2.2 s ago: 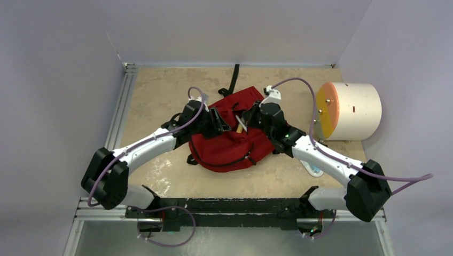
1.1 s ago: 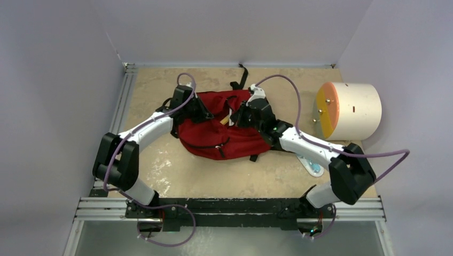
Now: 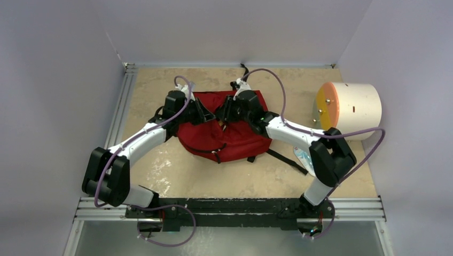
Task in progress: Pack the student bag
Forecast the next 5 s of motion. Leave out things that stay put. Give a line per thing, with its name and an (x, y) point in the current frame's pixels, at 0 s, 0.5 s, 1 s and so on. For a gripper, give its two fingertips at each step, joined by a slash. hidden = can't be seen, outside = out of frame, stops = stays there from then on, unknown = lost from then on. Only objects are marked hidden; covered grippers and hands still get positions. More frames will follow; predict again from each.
robot's left gripper: (215, 117)/(215, 117) (214, 120)/(215, 119) (214, 121)/(214, 121) (214, 122)/(214, 121) (213, 122)/(214, 122) (211, 124)/(214, 123) (210, 104)/(219, 100) (211, 112)/(220, 108) (214, 110)/(217, 109) (217, 107)/(219, 106) (219, 99)/(221, 98)
robot's right gripper: (216, 113)/(221, 113) (227, 105)/(229, 105) (229, 120)/(229, 120) (218, 126)/(218, 126) (219, 123)/(220, 123) (222, 108)/(227, 108) (233, 102)/(240, 102) (228, 137)/(237, 137) (231, 149)/(234, 149) (230, 152)/(231, 152) (232, 118)/(234, 118)

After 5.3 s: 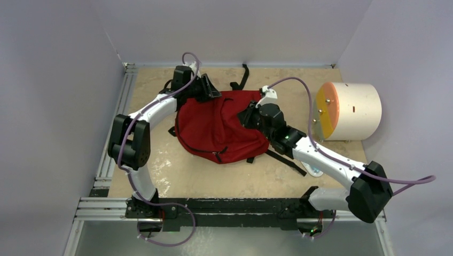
robot's right gripper: (237, 114)/(240, 114) (236, 116)/(238, 116) (235, 116)/(238, 116) (235, 117)/(237, 117) (234, 117)/(237, 117) (231, 112)/(237, 113) (236, 90)/(243, 92) (230, 94)/(237, 93) (226, 98)/(232, 95) (229, 100)/(230, 100) (229, 96)/(229, 96)

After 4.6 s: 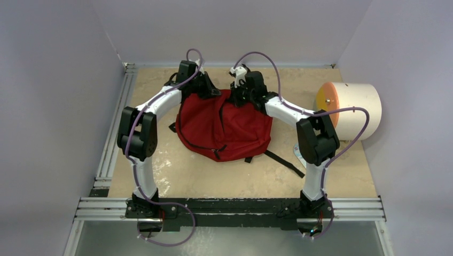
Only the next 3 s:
robot's left gripper: (220, 94)/(221, 93) (220, 94)/(220, 93) (219, 95)/(220, 94) (219, 96)/(219, 95) (216, 98)/(217, 98) (214, 100)/(215, 100) (202, 89)/(213, 85)
robot's right gripper: (229, 100)/(229, 100) (229, 96)/(229, 96) (223, 110)/(223, 110) (221, 123)/(221, 123) (224, 142)/(224, 142) (229, 149)/(229, 149) (230, 132)/(240, 128)

